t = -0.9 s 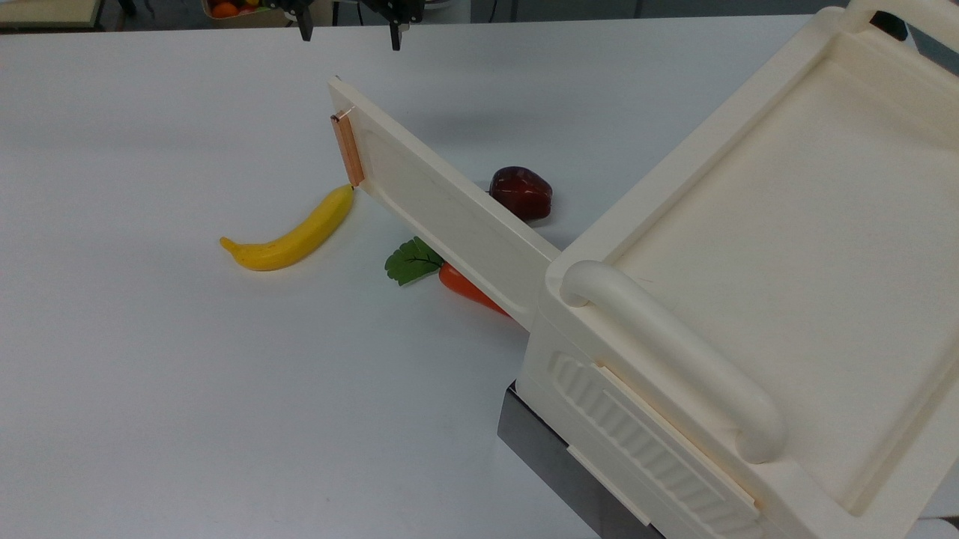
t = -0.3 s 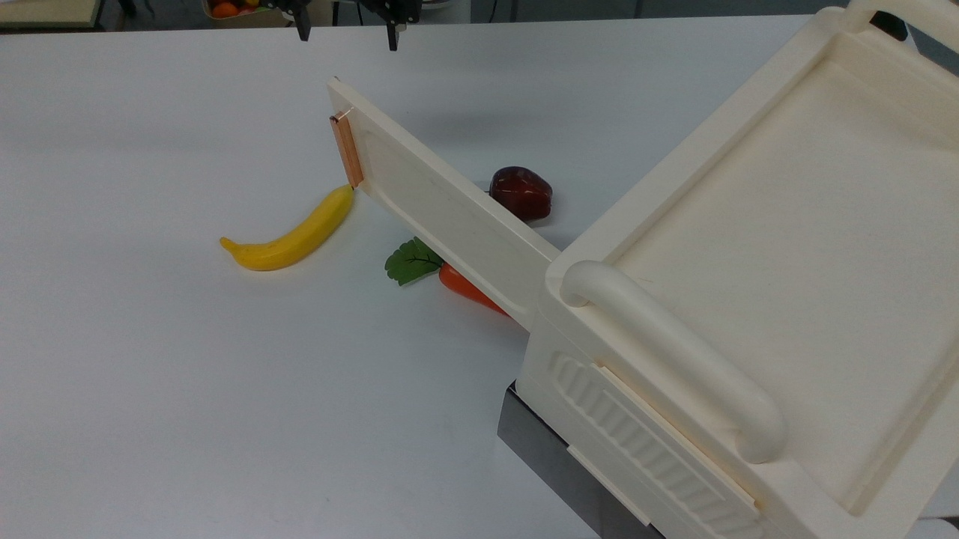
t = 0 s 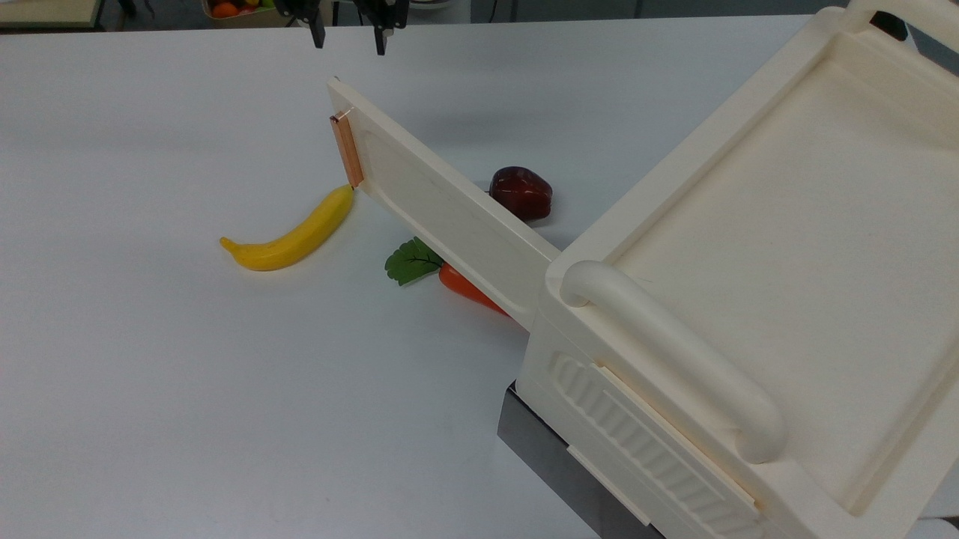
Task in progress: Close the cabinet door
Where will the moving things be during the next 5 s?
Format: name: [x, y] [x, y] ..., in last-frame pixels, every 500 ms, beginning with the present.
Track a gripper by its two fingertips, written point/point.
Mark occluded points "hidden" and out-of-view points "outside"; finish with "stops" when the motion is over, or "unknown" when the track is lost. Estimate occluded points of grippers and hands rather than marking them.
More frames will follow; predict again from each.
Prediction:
cream cabinet door with copper handle: [442, 208] [442, 208] [442, 208] [442, 208] [443, 207] [456, 201] [501, 189] [559, 183] hidden [643, 205] hidden
gripper: [324, 46]/[383, 52] [354, 53]/[355, 53] [337, 44]/[338, 44] [305, 46]/[305, 46] [335, 125]/[335, 125] [383, 146]/[384, 146] [471, 142]/[472, 142] [581, 127]/[582, 127] [667, 105]/[668, 105] [678, 111]/[679, 111] [719, 125]/[720, 125]

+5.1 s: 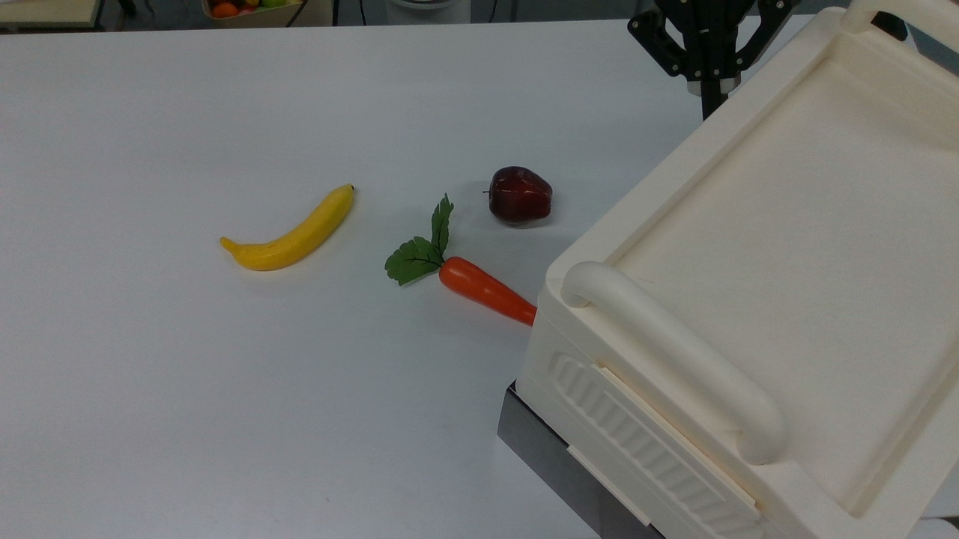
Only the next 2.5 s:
gripper: [719, 125]/[720, 125] [681, 146]/[682, 146] [518, 126]/[519, 127] [405, 63]/[406, 63] [365, 44]/[365, 44] [338, 37]/[378, 38]

